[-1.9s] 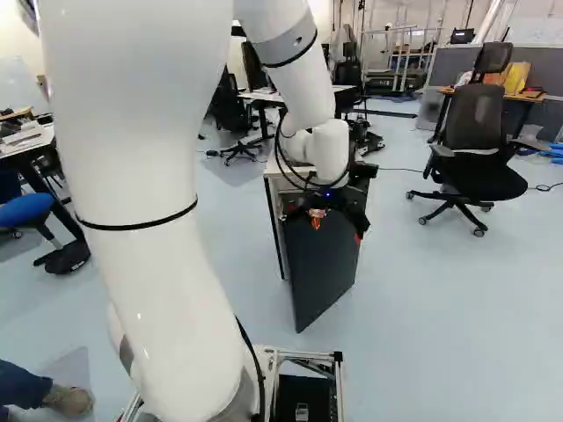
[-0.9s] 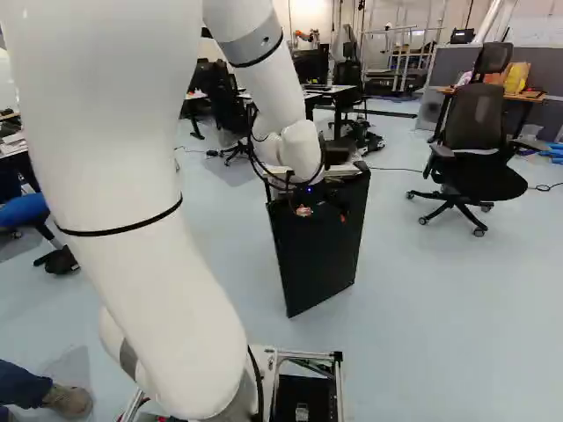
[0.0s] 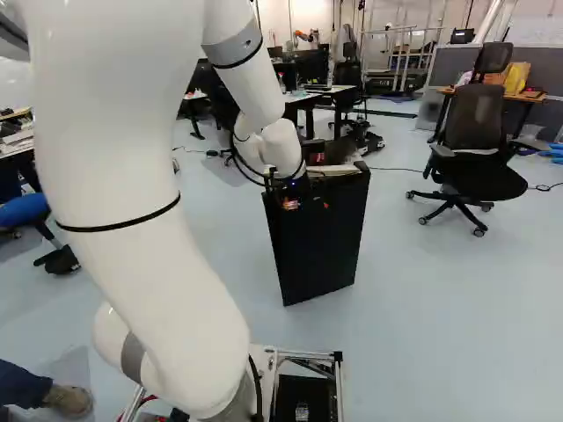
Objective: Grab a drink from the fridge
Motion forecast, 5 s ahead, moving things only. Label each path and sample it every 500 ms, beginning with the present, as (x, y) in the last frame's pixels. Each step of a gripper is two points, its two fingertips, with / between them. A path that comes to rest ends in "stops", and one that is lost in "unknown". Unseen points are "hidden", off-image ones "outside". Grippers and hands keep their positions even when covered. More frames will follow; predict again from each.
black mini fridge door: (317, 237) (317, 235) (317, 231) (317, 229) stops
robot gripper: (286, 201)/(326, 207) (282, 197)/(321, 202) (280, 192)/(318, 196) (279, 189)/(316, 192) (279, 187)/(316, 189) (280, 186)/(316, 187) (280, 184)/(316, 185) (278, 185)/(314, 186) (273, 190)/(311, 190) (272, 191)/(309, 191) (275, 184)/(312, 186)

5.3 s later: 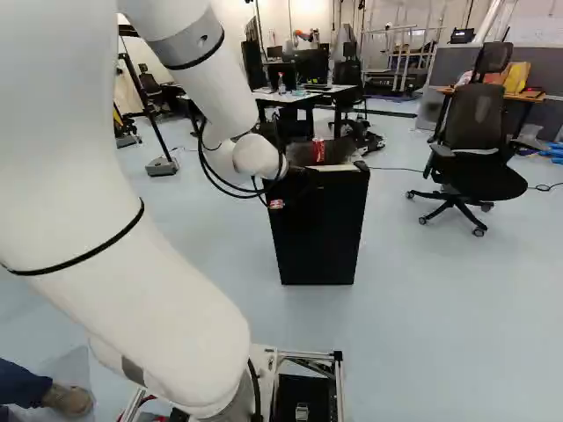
robot gripper: (277, 179)/(313, 183) (282, 167)/(316, 171) (286, 161)/(319, 165) (289, 157)/(322, 161) (294, 155)/(326, 160) (300, 153)/(330, 157) (303, 151)/(334, 155) (306, 150)/(335, 152) (307, 149)/(336, 151) (308, 149)/(335, 150) (310, 149)/(331, 151)

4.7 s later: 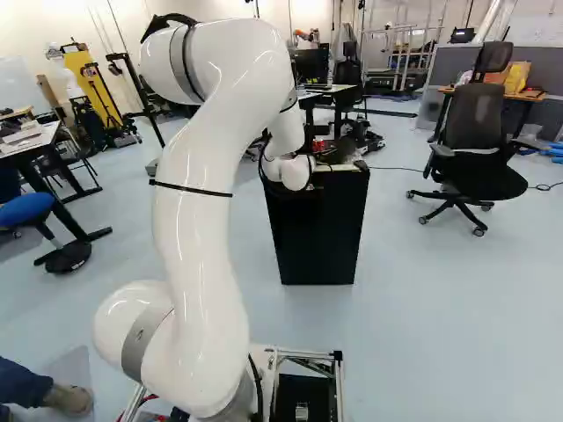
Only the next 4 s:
red soda can: (318, 150) (318, 150) (318, 147) (317, 142) (316, 142) (311, 142) (301, 146) (288, 155) (274, 168)
robot gripper: (309, 149)/(334, 150) (311, 149)/(329, 151) (311, 146)/(326, 148) (310, 141)/(325, 143) (309, 141)/(324, 143) (303, 141)/(319, 143) (293, 145)/(310, 146) (279, 154)/(297, 156) (264, 167)/(284, 170)

